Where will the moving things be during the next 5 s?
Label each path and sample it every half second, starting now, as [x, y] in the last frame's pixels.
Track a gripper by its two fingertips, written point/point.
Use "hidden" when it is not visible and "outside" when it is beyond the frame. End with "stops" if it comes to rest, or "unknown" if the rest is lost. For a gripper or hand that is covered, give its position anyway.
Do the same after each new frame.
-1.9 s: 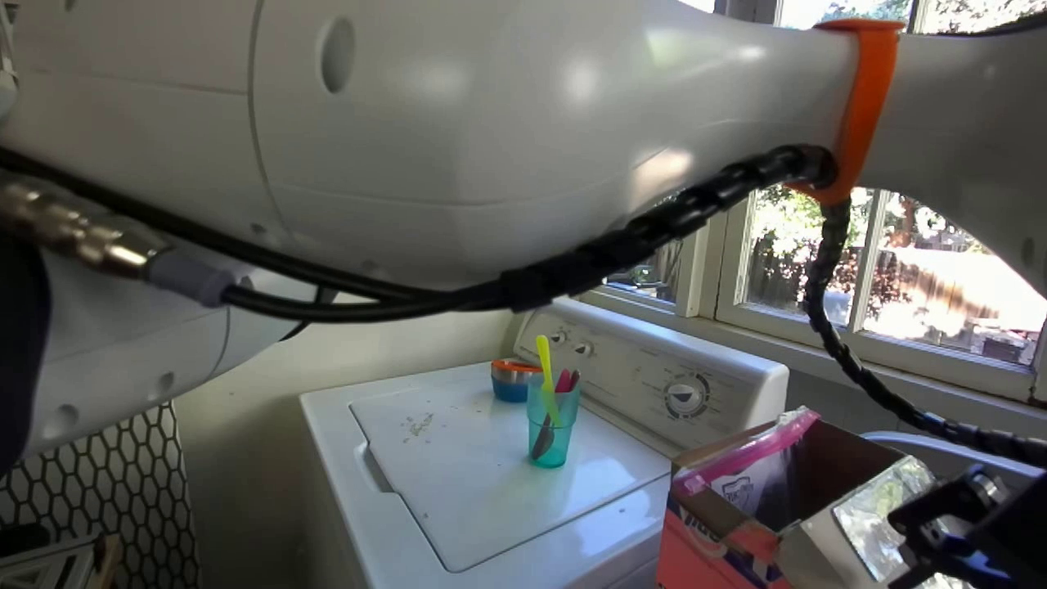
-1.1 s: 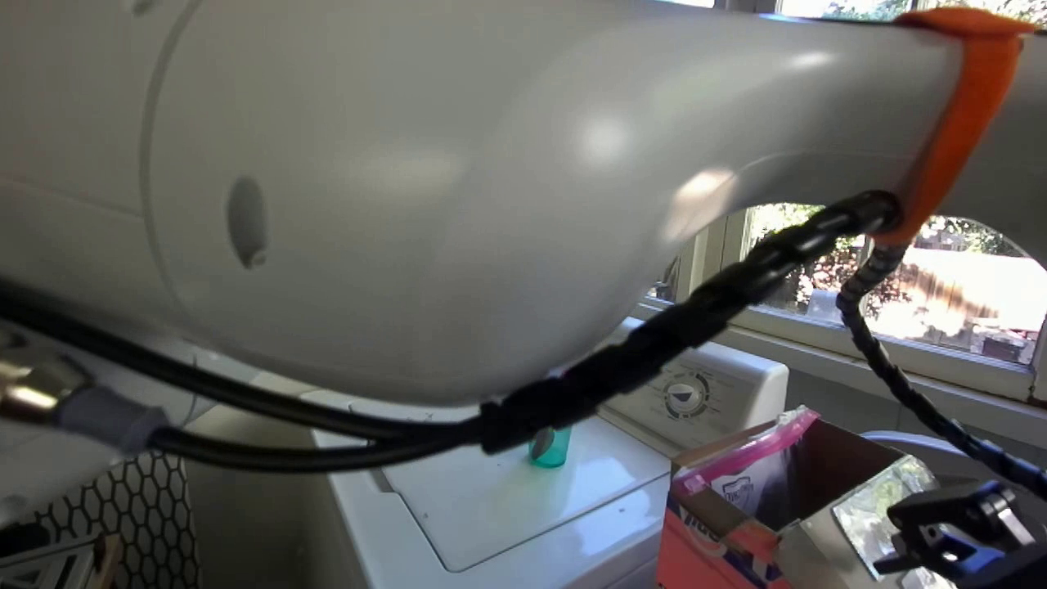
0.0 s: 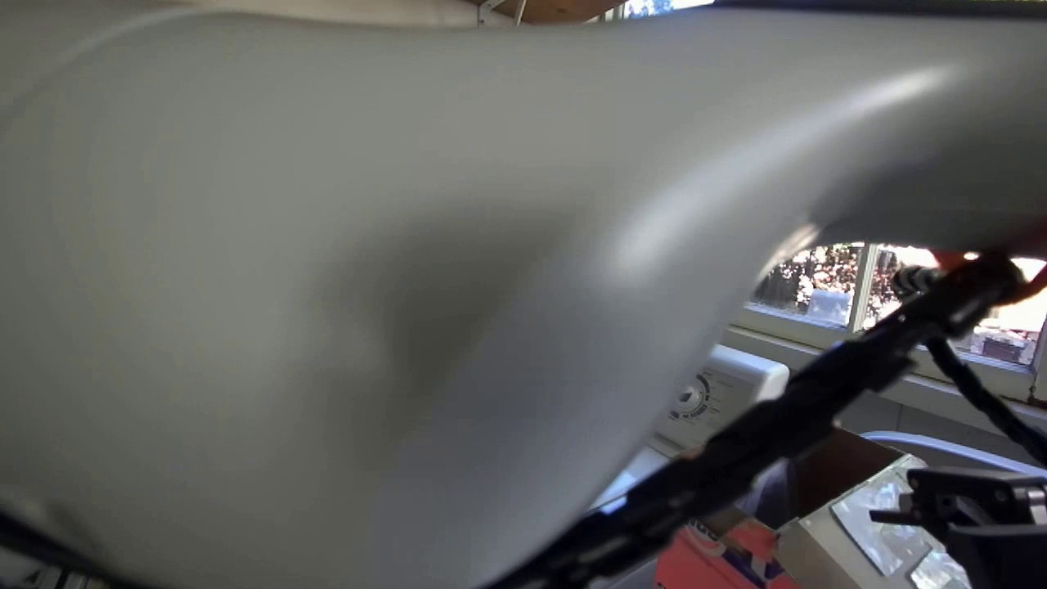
orange Tide detergent box: [798, 520] [792, 530] [779, 537] [705, 539] [505, 512] stops
gripper: outside/[879, 535] outside/[944, 482] outside/[905, 439] [1011, 549]/[905, 409] outside/[909, 264] outside/[903, 281] [937, 414]/[813, 303] [919, 457]/[830, 344] [1003, 528]/[901, 399] [883, 553]/[806, 426] outside/[980, 504]

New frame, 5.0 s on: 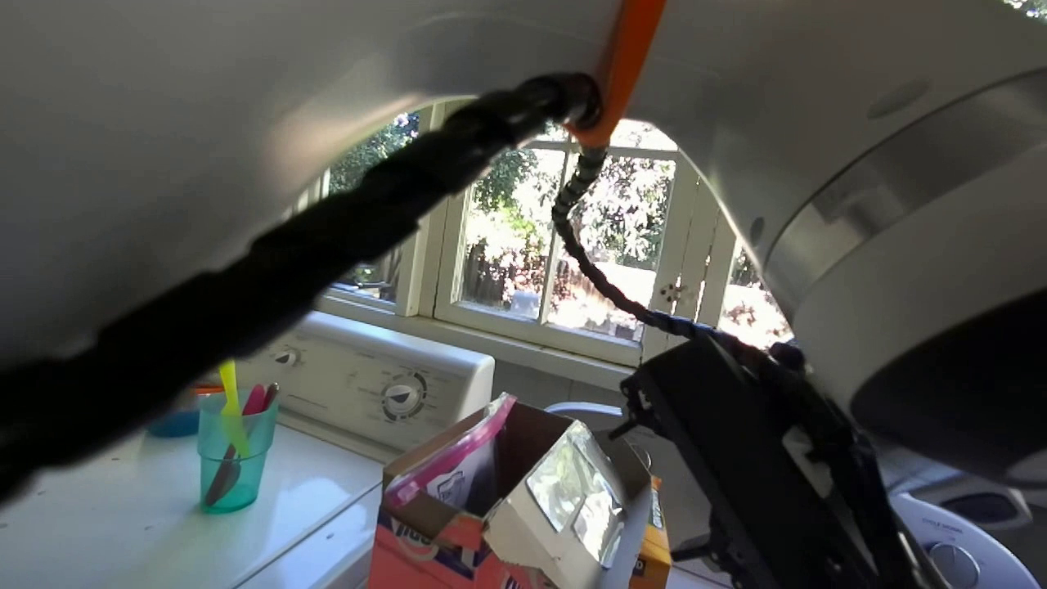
gripper: outside/[980, 504] outside/[1010, 558] outside/[955, 579] outside/[905, 575] outside/[886, 529] outside/[941, 497] [995, 538]/[994, 396] [959, 446]/[961, 313] [903, 384]/[896, 262] [899, 379]/[879, 266] outside/[1013, 393]

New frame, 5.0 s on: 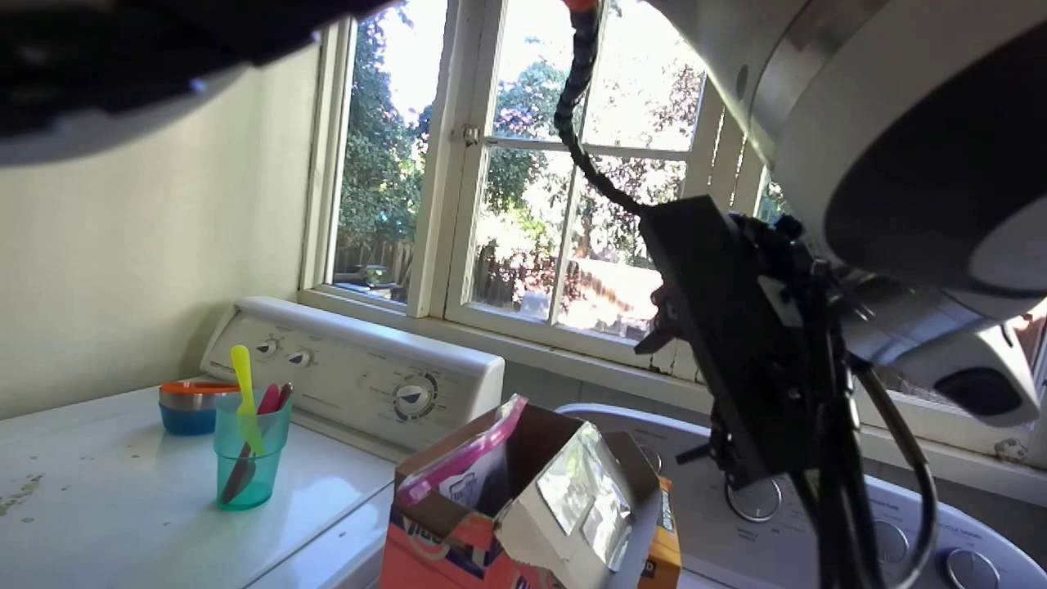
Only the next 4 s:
orange Tide detergent box: [514, 512] [514, 512] [509, 511] [504, 509] [486, 506] [498, 507] [500, 499] [506, 498] [519, 512]
gripper: outside/[1013, 393] outside/[953, 510] outside/[975, 554] outside/[902, 527] outside/[870, 510] [925, 577]/[933, 444] [913, 521]/[924, 393] [923, 430]/[917, 301] [851, 367]/[833, 261]

